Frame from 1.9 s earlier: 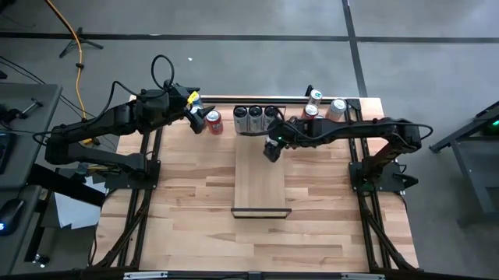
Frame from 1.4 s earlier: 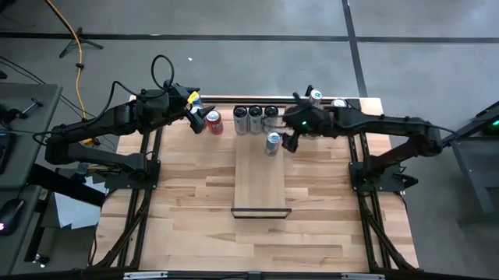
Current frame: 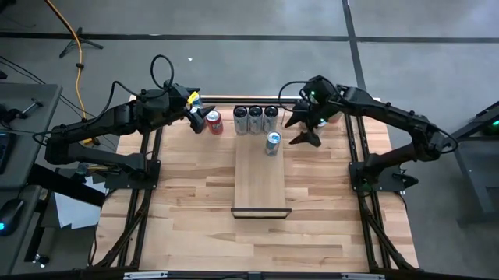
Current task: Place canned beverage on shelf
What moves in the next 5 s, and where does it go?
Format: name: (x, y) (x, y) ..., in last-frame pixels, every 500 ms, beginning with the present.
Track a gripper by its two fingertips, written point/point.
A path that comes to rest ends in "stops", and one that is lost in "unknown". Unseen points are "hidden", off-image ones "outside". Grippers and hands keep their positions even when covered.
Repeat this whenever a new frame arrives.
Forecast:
silver and blue can: (273, 144) (273, 144) (273, 144) (273, 144) (273, 144) (273, 144) (268, 139) hidden hidden (264, 140) (264, 140)
robot's right gripper: (290, 143)/(285, 128) (281, 138)/(280, 126) (276, 137)/(275, 124) (275, 141)/(274, 124) (273, 147)/(271, 131) (272, 147)/(271, 136) (265, 137)/(271, 128) (260, 137)/(269, 130) (256, 142)/(269, 130) (270, 144)/(276, 125) (267, 141)/(269, 123)

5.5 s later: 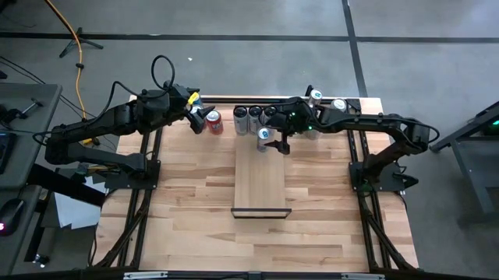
silver and blue can: (264, 140) (260, 138) (256, 135) (247, 133) hidden hidden hidden hidden hidden hidden hidden
robot's right gripper: (264, 145)/(264, 126) (261, 145)/(262, 131) (259, 141)/(264, 132) (244, 133)/(252, 124) (237, 131)/(245, 124) (235, 132)/(244, 124) (235, 133)/(244, 125) (235, 133)/(244, 124) (235, 133)/(243, 124) (234, 132)/(243, 123) (233, 132)/(245, 120)

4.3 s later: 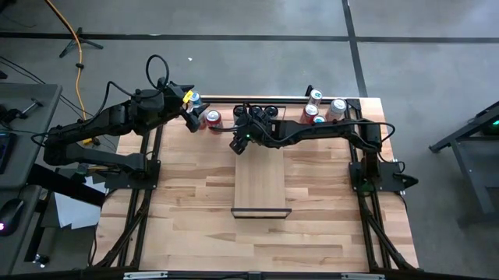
silver and blue can: (196, 104) (196, 104) (196, 104) (196, 104) (196, 104) (196, 104) (196, 104) (196, 104) (196, 104) (196, 104) (206, 109)
robot's left gripper: (194, 86)/(207, 102) (194, 86)/(207, 102) (194, 86)/(207, 102) (195, 86)/(207, 102) (200, 92)/(211, 107) (217, 103)/(223, 117) (215, 101)/(222, 112) (186, 87)/(202, 89) (188, 95)/(202, 96) (187, 101)/(201, 102) (193, 89)/(201, 90)
robot's right gripper: (234, 132)/(243, 123) (234, 132)/(243, 122) (234, 133)/(245, 121) (249, 131)/(260, 116) (292, 132)/(304, 119) (303, 121)/(310, 110) (298, 126)/(305, 113) (289, 130)/(297, 119) stops

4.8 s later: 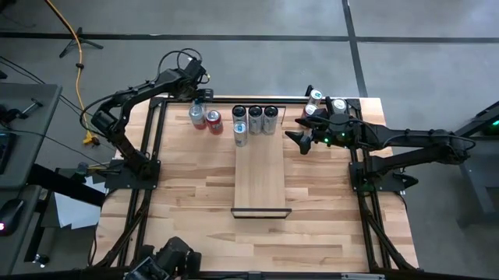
silver and blue can: (196, 104) (220, 116) (243, 127) hidden hidden (267, 149) stops
robot's left gripper: (192, 98)/(200, 99) (195, 59)/(203, 61) (232, 102)/(235, 113) (256, 142)/(252, 153) (261, 149)/(257, 159) (268, 145)/(265, 155) (268, 147)/(265, 156) (268, 139)/(265, 150) (268, 137)/(264, 152) (274, 130)/(269, 148) (249, 125)/(249, 145)
robot's right gripper: (286, 132)/(295, 121) (286, 131)/(295, 121) (287, 126)/(297, 116) (290, 121)/(301, 109) (292, 122)/(303, 110) (292, 122)/(303, 110) (292, 121)/(303, 110) (292, 121)/(303, 109) (292, 121)/(303, 109) (292, 120)/(303, 109) (289, 124)/(299, 112)

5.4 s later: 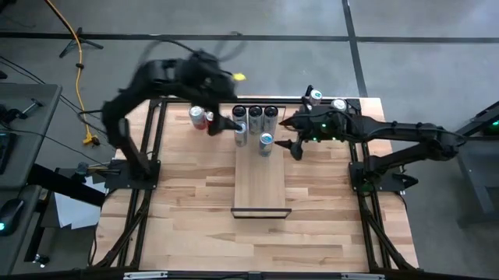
robot's left gripper: (239, 102)/(240, 125) (218, 90)/(224, 113) (215, 91)/(222, 114) (215, 90)/(222, 114) (210, 86)/(217, 111) (201, 77)/(209, 102) stops
robot's right gripper: (275, 142)/(279, 125) (269, 145)/(267, 128) (268, 149)/(264, 133) (267, 148)/(264, 135) (263, 143)/(265, 133) (257, 134)/(265, 126) (252, 133)/(260, 125) (250, 131)/(258, 123) stops

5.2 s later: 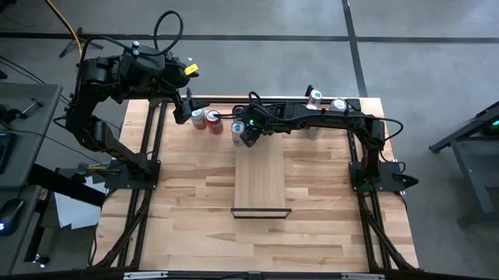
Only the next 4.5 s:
robot's left gripper: (198, 76)/(207, 101) (198, 76)/(207, 101) (198, 76)/(207, 101) (203, 78)/(212, 103) (220, 95)/(228, 115) (212, 98)/(223, 113) (220, 110)/(220, 111) (227, 114)/(227, 114) (232, 114)/(232, 114) (229, 111)/(229, 111)
robot's right gripper: (249, 129)/(258, 122) (248, 129)/(260, 120) (250, 126)/(260, 115) (268, 124)/(275, 110) (294, 131)/(303, 118) (294, 139)/(300, 129) (297, 128)/(297, 127) stops

